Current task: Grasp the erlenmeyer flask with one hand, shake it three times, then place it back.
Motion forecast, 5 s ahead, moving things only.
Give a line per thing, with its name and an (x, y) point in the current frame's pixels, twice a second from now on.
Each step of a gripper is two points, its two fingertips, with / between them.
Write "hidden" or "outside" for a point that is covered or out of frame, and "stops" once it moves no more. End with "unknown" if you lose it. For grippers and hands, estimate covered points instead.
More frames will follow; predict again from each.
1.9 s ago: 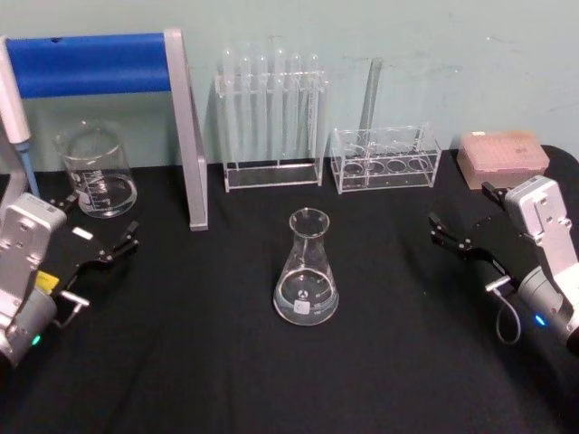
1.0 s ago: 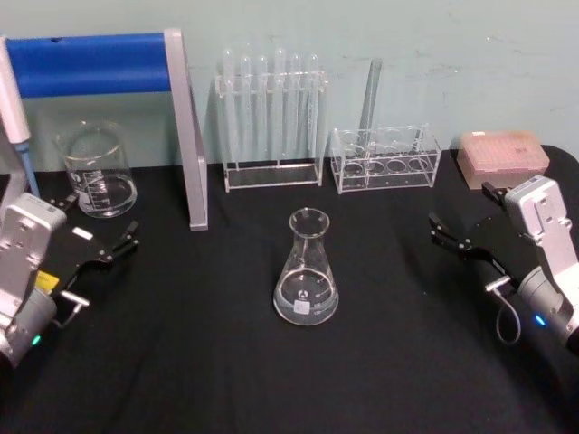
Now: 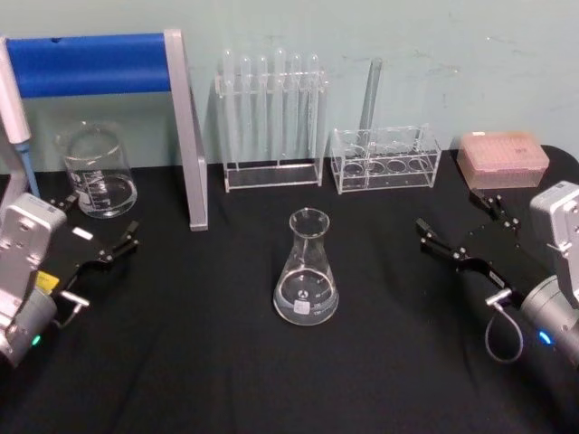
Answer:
glass erlenmeyer flask: (307, 272) (307, 272) (307, 272) (307, 272) (306, 272) (306, 272) (305, 272) (303, 272) (307, 267) (317, 249) (336, 218)
robot's right gripper: (422, 222)/(473, 193) (380, 255)/(427, 226) (335, 278)/(377, 244) (315, 265)/(356, 228) (295, 256)/(334, 220) (281, 247)/(321, 212) (280, 246)/(319, 211) (285, 240)/(313, 215) (291, 236)/(309, 219) (303, 217)/(322, 202) (325, 176)/(348, 161)

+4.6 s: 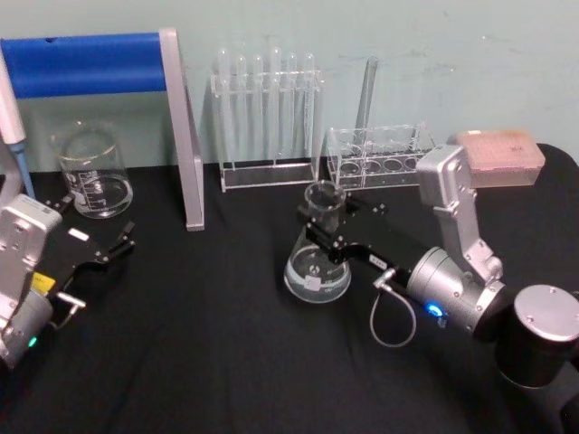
glass erlenmeyer flask: (319, 246) (340, 211) (350, 209) (337, 217) (315, 228) (259, 257) (225, 280) (259, 255) (335, 211) (398, 190) (357, 206)
robot's right gripper: (308, 208)/(328, 193) (330, 170)/(353, 155) (335, 169)/(359, 154) (333, 173)/(356, 159) (305, 186)/(327, 170) (231, 221)/(253, 201) (191, 248)/(213, 225) (240, 214)/(262, 195) (321, 169)/(345, 156) (388, 148)/(414, 139) (392, 150)/(417, 141)

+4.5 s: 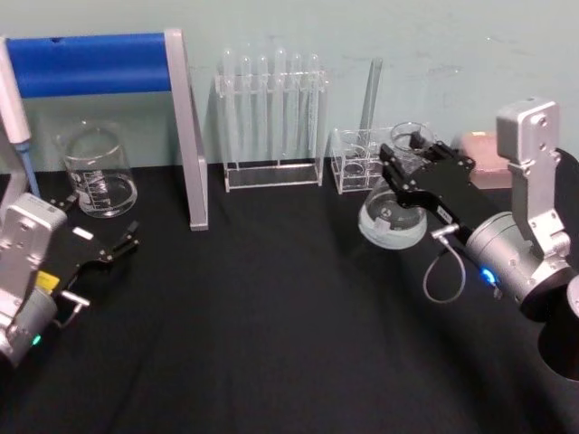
glass erlenmeyer flask: (398, 190) (357, 206) (317, 221) (276, 237) (254, 253) (250, 257) (320, 214) (386, 189) (409, 187) (374, 197) (303, 226)
robot's right gripper: (388, 148)/(414, 139) (392, 150)/(417, 141) (325, 170)/(349, 158) (255, 198)/(278, 182) (203, 234)/(225, 212) (224, 219)/(246, 199) (305, 170)/(329, 157) (380, 146)/(405, 136) (411, 144)/(436, 135) (369, 153)/(394, 142) (275, 188)/(298, 173)

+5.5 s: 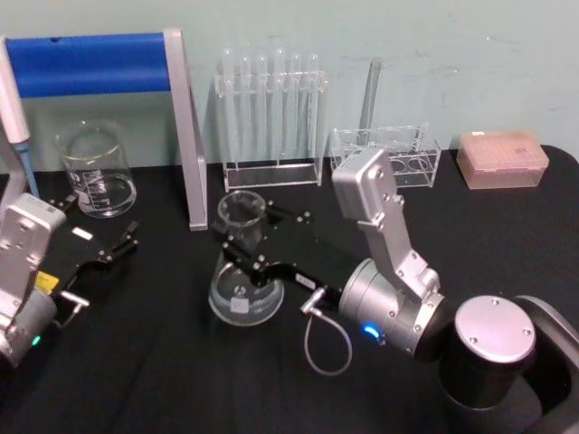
glass erlenmeyer flask: (245, 262) (260, 255) (275, 248) (345, 208) (393, 191) (404, 191) (337, 210) (318, 218) (312, 231) (306, 247) (302, 259)
robot's right gripper: (221, 225)/(243, 205) (200, 249)/(221, 227) (250, 212)/(271, 194) (333, 164)/(356, 151) (401, 147)/(426, 137) (392, 150)/(417, 140) (322, 170)/(345, 157) (302, 178)/(325, 164) (296, 193)/(318, 179) (289, 211)/(310, 195) (285, 223)/(306, 208)

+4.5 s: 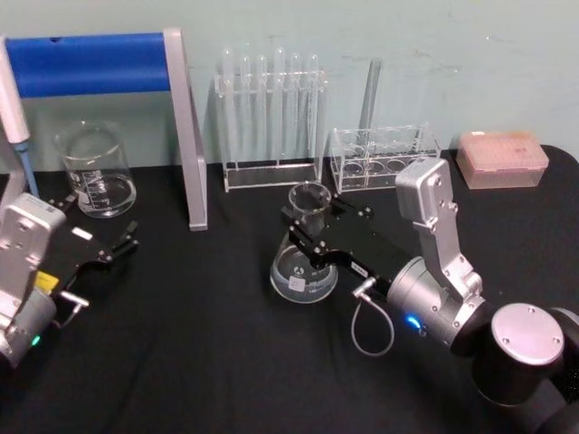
glass erlenmeyer flask: (306, 247) (302, 259) (298, 270) (297, 275) (297, 275) (295, 278) stops
robot's right gripper: (289, 211)/(310, 195) (285, 223)/(306, 208) (281, 234)/(301, 219) (280, 238)/(300, 223) (280, 238)/(300, 223) (272, 243)/(309, 216) (269, 247)/(313, 214) (287, 274)/(328, 235) (339, 266)/(382, 227) (387, 208)/(440, 178) (392, 196)/(445, 167)

